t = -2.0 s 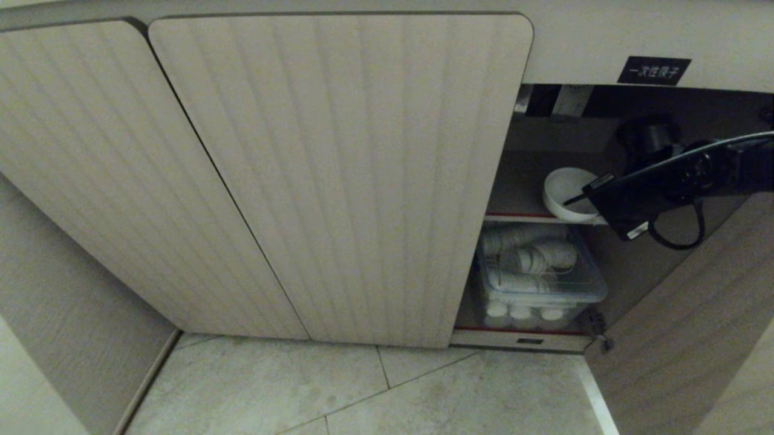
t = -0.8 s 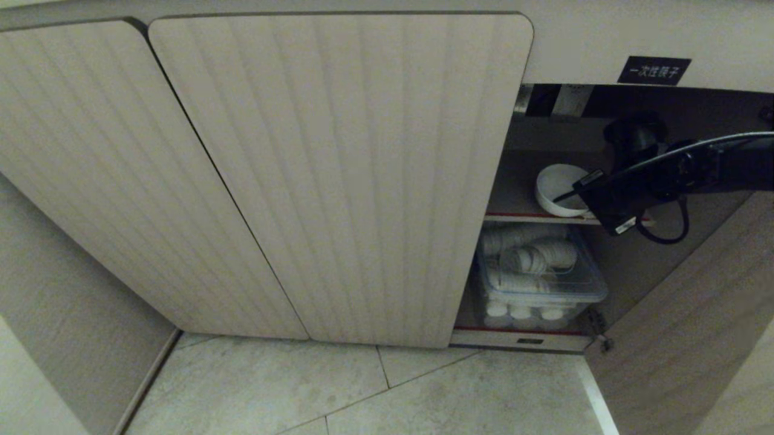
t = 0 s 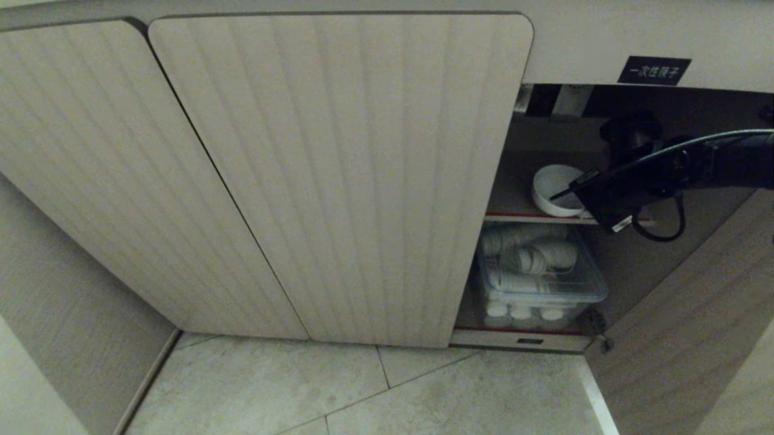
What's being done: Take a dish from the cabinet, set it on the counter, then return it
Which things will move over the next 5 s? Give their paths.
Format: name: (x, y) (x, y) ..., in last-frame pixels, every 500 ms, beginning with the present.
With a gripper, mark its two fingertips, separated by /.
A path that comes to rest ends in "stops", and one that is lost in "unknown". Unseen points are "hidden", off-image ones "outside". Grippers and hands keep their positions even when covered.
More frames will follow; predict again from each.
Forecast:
robot's right gripper: (576, 208)/(580, 212) (574, 210)/(577, 213) (571, 209)/(575, 213) (570, 210)/(573, 213) (571, 208)/(574, 212) (571, 209)/(574, 212) (570, 203)/(573, 206) (569, 204)/(572, 208) (567, 202)/(570, 206) (566, 204)/(569, 208) (561, 199)/(574, 215)

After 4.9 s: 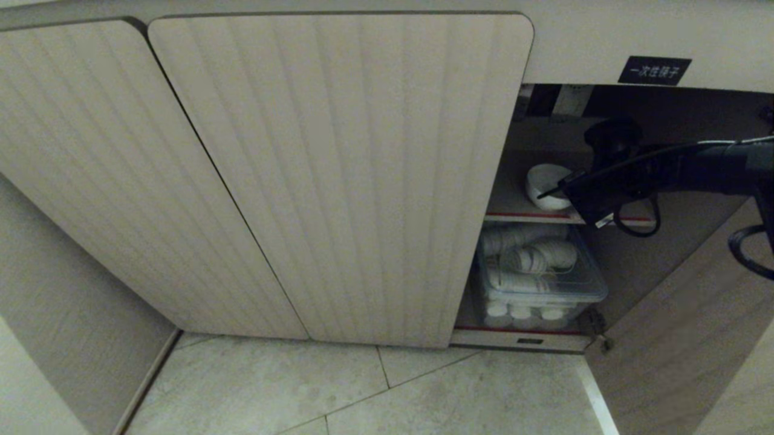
robot's right gripper: (562, 200)/(572, 213) (559, 194)/(582, 222) (560, 186)/(588, 220) (566, 181)/(601, 215) (565, 170)/(606, 198) (566, 150)/(616, 164) (570, 141)/(621, 154) (590, 139)/(613, 144) (604, 146)/(606, 147) stops

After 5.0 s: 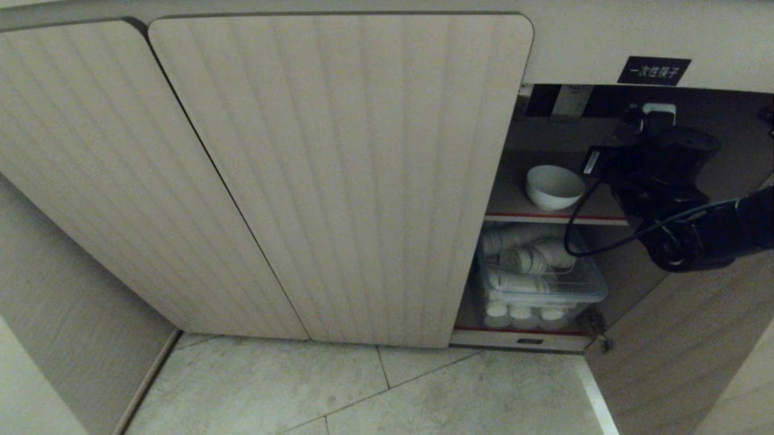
robot's right gripper: (606, 142)/(609, 142) (611, 147)/(613, 147) (617, 149)/(619, 149) (621, 157)/(623, 157) (634, 178)/(636, 178) (648, 190)/(650, 190) (652, 218)/(655, 218) (664, 293)/(666, 292) (688, 370)/(691, 370) (728, 419)/(731, 418) outside

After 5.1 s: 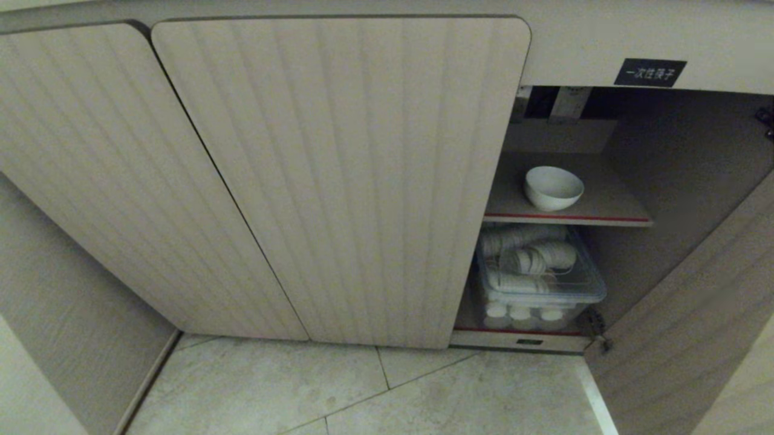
white bowl: (555, 187) (555, 187) (555, 187) (555, 187) (555, 187) (555, 187) (554, 186) (545, 174) (536, 161) stops
ribbed beige cabinet door: (718, 346) (718, 346) (718, 346) (718, 346) (718, 346) (718, 346) (717, 344) (709, 326) (700, 308) stops

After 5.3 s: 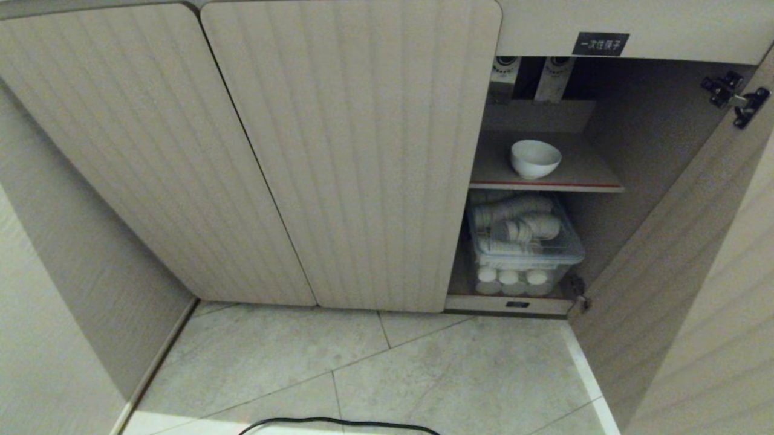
white bowl: (535, 160) (516, 160) (502, 161) stops
ribbed beige cabinet door: (699, 304) (692, 297) stops

